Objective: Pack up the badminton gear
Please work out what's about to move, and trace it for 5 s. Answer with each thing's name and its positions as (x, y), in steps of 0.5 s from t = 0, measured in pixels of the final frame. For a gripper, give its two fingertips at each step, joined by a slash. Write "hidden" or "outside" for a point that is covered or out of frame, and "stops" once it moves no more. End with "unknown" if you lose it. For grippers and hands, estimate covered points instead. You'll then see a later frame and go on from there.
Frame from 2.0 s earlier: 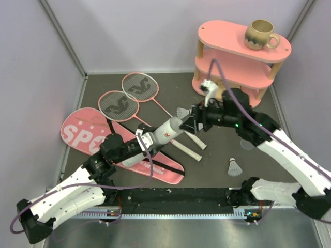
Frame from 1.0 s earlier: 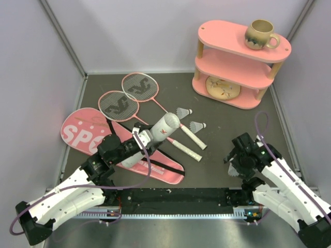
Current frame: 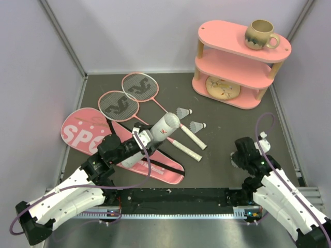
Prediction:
white shuttlecock: (236, 160) (206, 118) (188, 118) hidden hidden hidden hidden hidden hidden hidden hidden
white shuttlecock: (197, 127) (197, 127) (197, 127) (197, 127) (197, 127) (197, 127) (197, 127) (197, 127) (197, 127) (198, 123) (199, 113)
robot's right gripper: (234, 156)/(234, 156) (206, 116)/(206, 116) (178, 125)/(180, 123) (168, 128)/(171, 123) (165, 131)/(169, 125) (168, 131)/(172, 124) (181, 117)/(188, 111) (195, 119)/(208, 119) (193, 126)/(202, 125) (200, 122)/(200, 122) (208, 107)/(208, 107)

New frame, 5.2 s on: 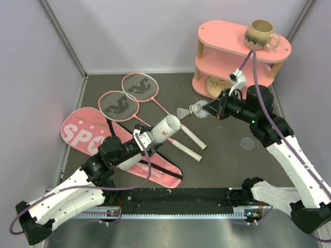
white shuttlecock: (199, 109) (184, 122) (178, 122) hidden hidden hidden hidden hidden hidden hidden hidden
white shuttlecock: (184, 113) (184, 113) (184, 113) hidden (184, 113) (184, 113) (184, 113) (192, 107) (201, 104) (189, 125) (180, 130)
robot's left gripper: (156, 128)/(164, 142) (157, 129)/(165, 143) (158, 130)/(165, 144) (157, 130)/(165, 144) (157, 129)/(165, 143) (155, 128)/(163, 141) (155, 128)/(163, 141) (155, 128)/(163, 141) (156, 129)/(164, 143) (161, 133)/(167, 148) (161, 135)/(167, 149)
robot's right gripper: (203, 106)/(203, 106) (184, 123)/(184, 123) (175, 126)/(178, 124) (161, 132)/(166, 129) (186, 114)/(198, 108) (186, 111)/(201, 111) (179, 111)/(189, 110) (190, 109)/(190, 109) (205, 102)/(205, 102) (191, 125)/(191, 125) (180, 128)/(183, 127)

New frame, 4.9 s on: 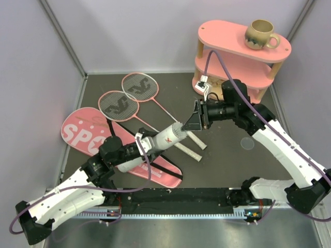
clear round tube lid: (247, 144) (247, 144) (247, 144) (247, 144) (247, 144) (247, 144) (247, 144) (246, 142) (241, 135) stops
robot's right gripper: (181, 128)/(183, 127) (170, 136)/(174, 133) (177, 131)/(184, 126) (174, 137)/(182, 132) (182, 129)/(190, 125) (224, 119)/(239, 125) (242, 134)/(246, 137) (241, 135)/(243, 137) (237, 134)/(238, 134) (233, 134)/(239, 138) (236, 135)/(236, 135)

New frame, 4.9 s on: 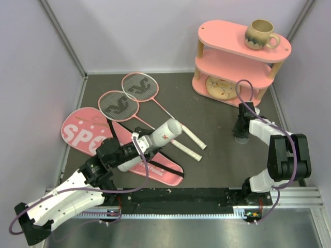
clear round tube lid: (242, 138) (238, 136) (211, 130) (197, 130) (183, 133) (180, 133) (179, 133) (176, 134) (174, 136) (176, 137) (177, 137)
robot's left gripper: (157, 132)/(164, 146) (157, 132)/(164, 146) (157, 132)/(165, 146) (160, 134)/(167, 149) (162, 135)/(168, 150) (162, 136)/(167, 150) (161, 136)/(167, 150) (159, 137)/(165, 152) (157, 138)/(163, 153) (159, 138)/(165, 154) (161, 138)/(166, 153)
robot's right gripper: (236, 136)/(236, 136) (233, 134)/(233, 134) (204, 127)/(204, 127) (194, 133)/(194, 133) (180, 136)/(180, 136) (177, 136)/(177, 136) (175, 135)/(175, 135) (170, 137)/(170, 137) (169, 139)/(168, 138) (183, 128)/(183, 128) (190, 127)/(190, 127)

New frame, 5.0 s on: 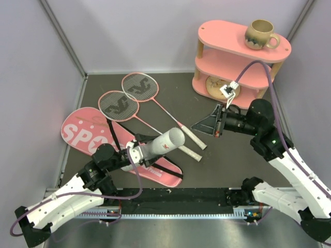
white shuttlecock tube: (153, 149) (151, 151) (149, 136) (154, 137) (158, 136) (157, 136) (194, 131) (217, 134) (239, 137) (256, 140) (264, 146)
clear round tube lid: (177, 137) (177, 138) (161, 99) (155, 84) (150, 82) (145, 83) (201, 86) hidden hidden hidden (293, 124)
robot's left gripper: (161, 138)/(166, 153) (159, 139)/(165, 154) (153, 121)/(163, 133) (153, 111)/(163, 115) (154, 110)/(162, 112) (152, 111)/(160, 111) (134, 117)/(146, 117) (125, 128)/(142, 131) (123, 135)/(142, 138) (130, 137)/(148, 135) (130, 139)/(145, 131)
robot's right gripper: (190, 126)/(190, 126) (177, 139)/(177, 139) (193, 132)/(203, 123) (164, 151)/(171, 138) (159, 145)/(167, 133) (155, 143)/(158, 139) (187, 133)/(193, 133) (246, 142)/(253, 149) (250, 135)/(259, 144) (240, 115)/(257, 123) (196, 134)/(213, 131)

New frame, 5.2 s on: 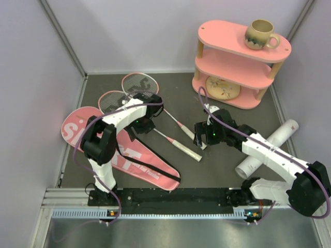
white shuttlecock tube: (267, 149) (261, 144) (263, 145) stops
clear round tube lid: (293, 124) (287, 119) (289, 121) (293, 123) (290, 120) (290, 120) stops
pink racket bag: (116, 148) (116, 148) (115, 149) (115, 152) (117, 151) (122, 143) (127, 135) (128, 136) stops
pink badminton racket: (142, 121) (142, 121) (142, 121) (142, 120) (151, 113) (163, 106) stops
robot's left gripper: (131, 140)/(144, 133) (131, 144)/(140, 138) (137, 144)/(137, 144) (134, 148)/(134, 148) (136, 147)/(136, 147) (139, 141)/(139, 141) (141, 138)/(141, 138) (141, 139)/(141, 139) stops
robot's right gripper: (194, 142)/(210, 138) (187, 148)/(199, 144) (171, 138)/(184, 130) (158, 133)/(166, 126) (159, 123)/(159, 123) (164, 129)/(176, 122) (147, 132)/(154, 128) (134, 129)/(139, 127) (130, 130)/(136, 128) (131, 122)/(136, 120) (131, 127)/(135, 125)

